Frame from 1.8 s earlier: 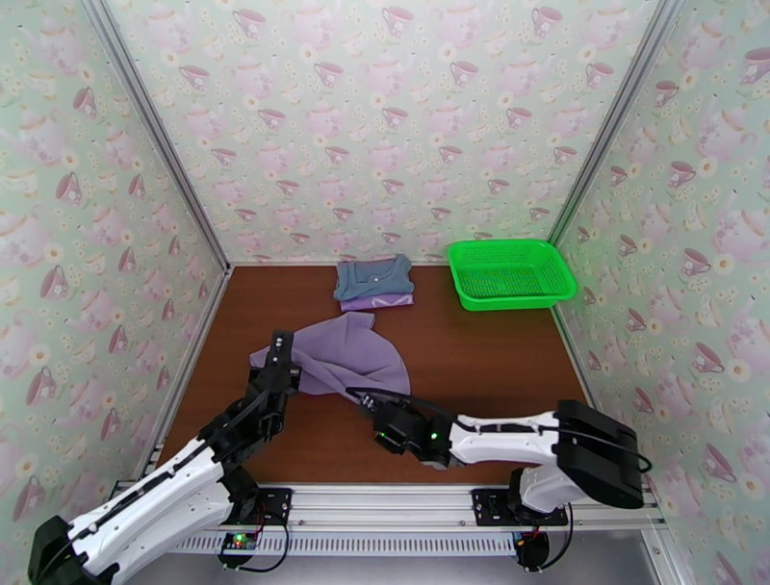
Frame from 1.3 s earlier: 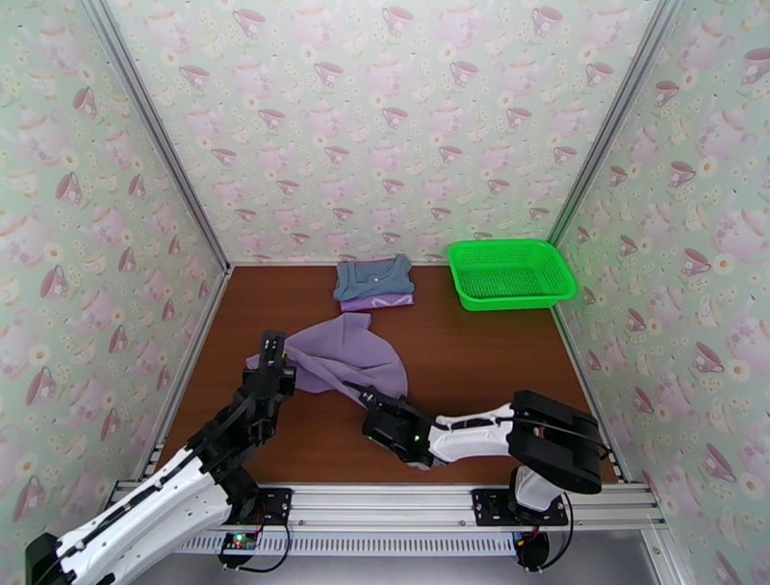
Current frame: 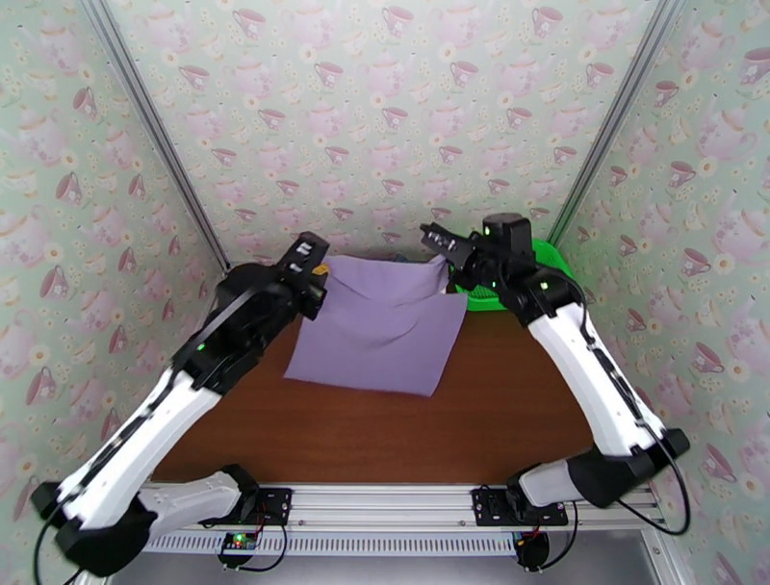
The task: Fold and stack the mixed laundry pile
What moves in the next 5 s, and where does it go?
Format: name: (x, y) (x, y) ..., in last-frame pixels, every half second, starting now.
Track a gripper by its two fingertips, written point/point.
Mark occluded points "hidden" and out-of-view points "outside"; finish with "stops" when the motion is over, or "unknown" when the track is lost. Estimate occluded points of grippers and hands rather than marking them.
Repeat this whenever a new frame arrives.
purple cloth: (380, 324) (381, 344) (381, 365) (379, 381) (376, 372) (371, 326) (372, 308) (381, 332) (390, 356) (393, 376) (391, 372)
left gripper: (326, 265)/(330, 267) (331, 324)/(334, 327) (336, 384)/(338, 386) (317, 382)/(319, 385) (308, 354)/(310, 358) (313, 289)/(316, 294) (319, 268)/(323, 273) (327, 313)/(330, 317) (334, 358)/(337, 362) (327, 370)/(329, 373) (327, 356)/(329, 359)
right gripper: (446, 266)/(448, 262) (434, 326)/(436, 322) (421, 385)/(424, 382) (426, 392)/(429, 388) (438, 372)/(441, 368) (461, 312)/(462, 307) (472, 290)/(473, 285) (467, 325)/(469, 321) (462, 360)/(464, 356) (450, 362)/(452, 358) (437, 339)/(440, 336)

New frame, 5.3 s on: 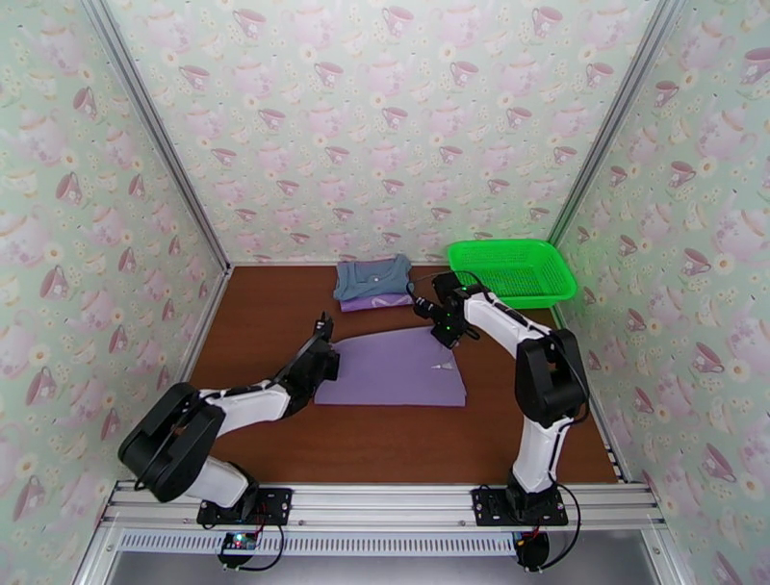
left gripper: (333, 353)/(336, 355) (336, 348)/(342, 353) (331, 342)/(343, 348) (324, 357)/(335, 361) (318, 371)/(328, 374) (319, 368)/(327, 370) (323, 361)/(328, 362) (334, 355)/(338, 356) (341, 353)/(345, 354) (343, 347)/(346, 348) (344, 347)/(348, 348)
right gripper: (434, 336)/(437, 333) (433, 333)/(438, 330) (445, 324)/(454, 317) (439, 336)/(448, 329) (433, 349)/(442, 342) (416, 363)/(422, 357) (396, 377)/(400, 373) (381, 380)/(383, 376) (375, 373)/(377, 369) (367, 385)/(369, 382) (393, 359)/(396, 355)

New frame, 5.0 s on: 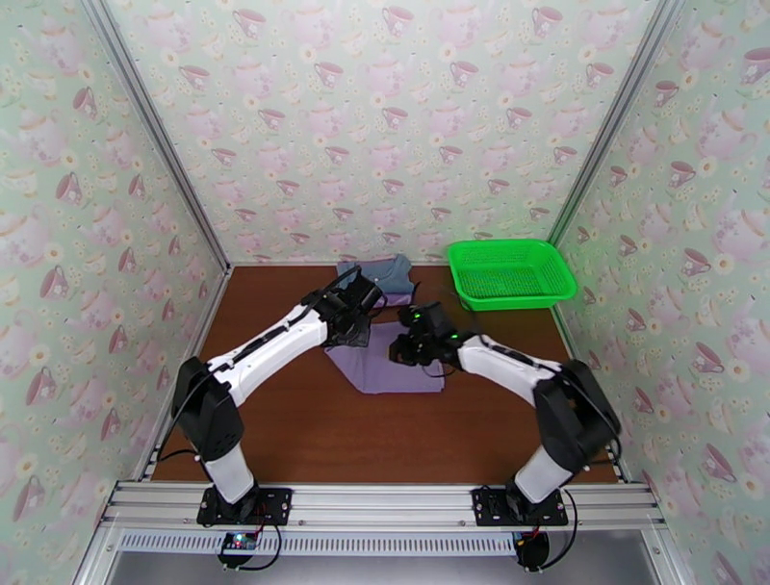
purple cloth: (390, 356) (397, 356) (404, 355) (405, 354) (405, 354) (405, 353) (402, 355) (382, 368) (366, 378) (364, 377) (364, 370)
left gripper: (344, 347)/(348, 348) (380, 347)/(383, 348) (415, 348)/(419, 349) (418, 343)/(430, 344) (415, 334)/(432, 334) (398, 321)/(411, 319) (385, 340)/(391, 341) (364, 360)/(372, 358) (343, 367)/(357, 361) (337, 366)/(347, 363) (335, 370)/(339, 371)
right gripper: (393, 359)/(396, 355) (410, 364)/(413, 361) (427, 370)/(430, 366) (434, 371)/(436, 367) (440, 370)/(442, 367) (438, 368)/(440, 364) (419, 378)/(421, 374) (419, 365)/(423, 360) (417, 361)/(422, 353) (399, 372)/(404, 366) (387, 371)/(389, 368)

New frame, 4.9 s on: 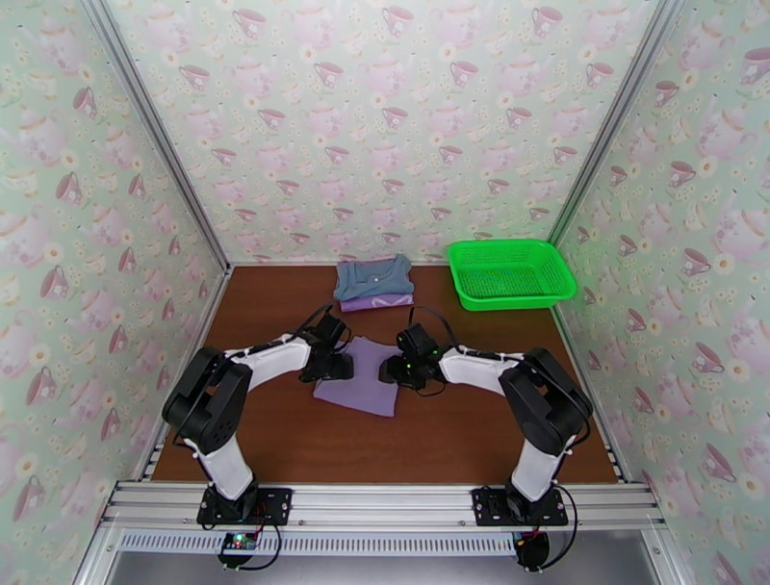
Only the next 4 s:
purple cloth: (362, 377) (370, 342) (378, 306) (382, 280) (379, 266) (378, 261) (377, 269) stops
left gripper: (333, 376)/(337, 377) (343, 346)/(346, 347) (352, 317)/(354, 317) (357, 294)/(359, 294) (355, 278)/(357, 278) (353, 274)/(355, 274) (351, 280)/(362, 279) (316, 276)/(338, 266) (263, 326)/(302, 318)
right gripper: (385, 378)/(387, 376) (393, 341)/(395, 339) (401, 305)/(403, 303) (405, 278)/(407, 277) (403, 267)/(405, 266) (401, 265)/(403, 264) (397, 269)/(406, 270) (414, 268)/(434, 272) (450, 324)/(488, 325)

